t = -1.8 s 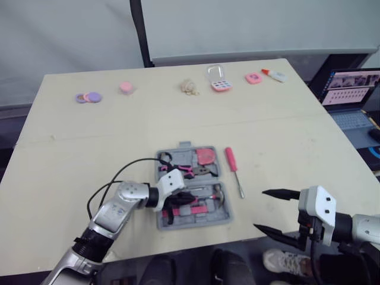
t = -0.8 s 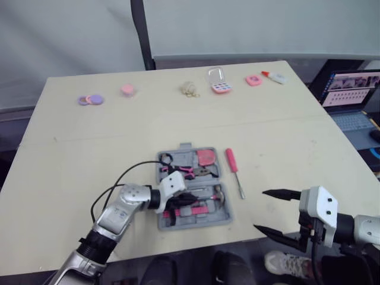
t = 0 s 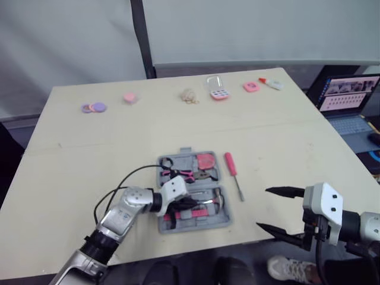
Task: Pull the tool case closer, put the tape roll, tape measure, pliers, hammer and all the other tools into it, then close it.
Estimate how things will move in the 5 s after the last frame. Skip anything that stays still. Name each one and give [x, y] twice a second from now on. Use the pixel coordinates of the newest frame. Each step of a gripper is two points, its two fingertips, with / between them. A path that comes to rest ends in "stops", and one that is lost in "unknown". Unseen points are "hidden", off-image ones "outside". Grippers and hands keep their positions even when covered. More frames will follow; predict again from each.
grey tool case: [193, 192] [192, 192] [191, 191] [190, 191] [188, 191] [184, 191] [182, 191] [179, 192] [177, 192] stops
pink-handled screwdriver: [233, 172] [233, 171] [232, 170] [231, 169] [229, 168] [225, 167] [222, 167] [219, 166] [219, 165] [226, 166] [221, 189]
left gripper: [198, 202]/[198, 204] [162, 205]/[168, 216] [126, 208]/[138, 227] [99, 213]/[115, 239] [98, 216]/[111, 248] [106, 212]/[116, 250] [106, 211]/[116, 247] [105, 211]/[117, 246] [105, 212]/[118, 247] [104, 214]/[117, 250] [99, 212]/[106, 247]
right gripper: [265, 189]/[256, 223] [264, 192]/[255, 224] [263, 194]/[254, 224] [264, 197]/[253, 226] [265, 187]/[248, 210] [255, 166]/[235, 176] [236, 162]/[221, 163] [227, 164]/[213, 166] [222, 163]/[212, 166] [226, 165]/[218, 170] [224, 186]/[220, 191]

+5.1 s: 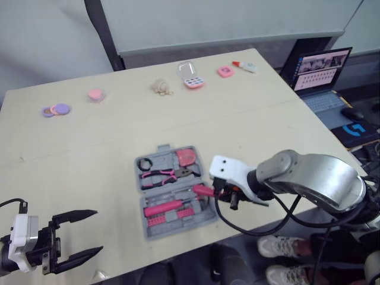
pink-handled screwdriver: [220, 194] [194, 209] [178, 216] [174, 223] stops
left gripper: [98, 211]/[104, 246] [98, 229]/[99, 268] [96, 230]/[98, 271] [97, 235]/[97, 276] [97, 236]/[97, 278] [97, 234]/[99, 275] [98, 231]/[101, 272] [99, 230]/[102, 270] stops
right gripper: [223, 191]/[220, 197] [197, 205]/[195, 211] [182, 211]/[181, 218] [176, 217]/[176, 224] [175, 216]/[172, 238] [168, 216]/[166, 233] [159, 216]/[158, 223] [159, 225]/[159, 227] [164, 222]/[164, 224] [166, 222]/[166, 224] [167, 224]/[167, 225]

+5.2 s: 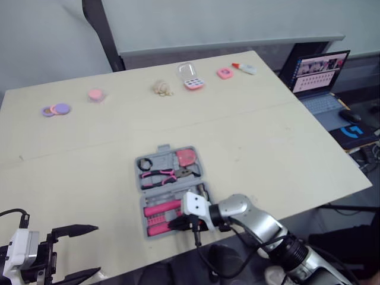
grey tool case: [175, 192] [178, 192] [180, 192] [181, 192] [183, 191] [182, 191] [182, 190] [184, 190] [185, 189] [185, 195] [183, 202]
pink-handled screwdriver: [175, 226] [178, 225] [179, 224] [180, 223] [182, 223] [182, 223] [181, 222] [183, 222] [185, 221] [185, 228] [183, 236]
left gripper: [99, 227]/[101, 267] [99, 221]/[104, 257] [95, 218]/[107, 245] [86, 223]/[103, 245] [95, 216]/[106, 227] [125, 201]/[125, 202] [143, 194]/[143, 196] [150, 191]/[150, 193] [155, 188]/[155, 190] [154, 194]/[154, 196] [152, 201]/[152, 202]
right gripper: [167, 224]/[167, 226] [187, 213]/[187, 215] [233, 204]/[231, 215] [264, 209]/[257, 235] [261, 196]/[256, 213] [244, 184]/[243, 187] [229, 180]/[229, 182] [219, 179]/[219, 180] [212, 177]/[212, 179] [209, 183]/[209, 184] [208, 188]/[208, 190]

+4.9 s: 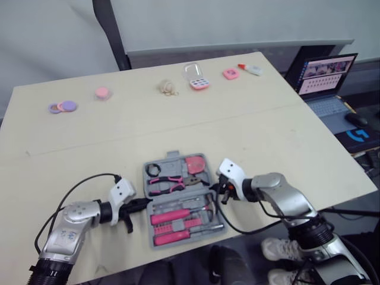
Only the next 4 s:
grey tool case: [183, 201] [183, 205] [183, 206] [182, 208] [184, 207] [184, 207] [183, 207] [181, 208] [178, 207]
pink-handled screwdriver: [183, 235] [184, 240] [183, 242] [182, 243] [184, 243] [184, 243] [183, 243] [181, 244] [180, 245]
left gripper: [153, 199]/[153, 201] [151, 205]/[151, 207] [151, 205]/[151, 207] [149, 208]/[149, 210] [125, 205]/[125, 207] [161, 238]/[161, 240] [165, 234]/[165, 235] [165, 234]/[165, 236] [164, 236]/[164, 238]
right gripper: [208, 188]/[208, 189] [208, 190]/[208, 192] [208, 191]/[208, 193] [207, 193]/[207, 194] [223, 180]/[223, 182] [219, 165]/[217, 168] [214, 162]/[207, 169] [200, 164]/[196, 167] [190, 166]/[186, 168]

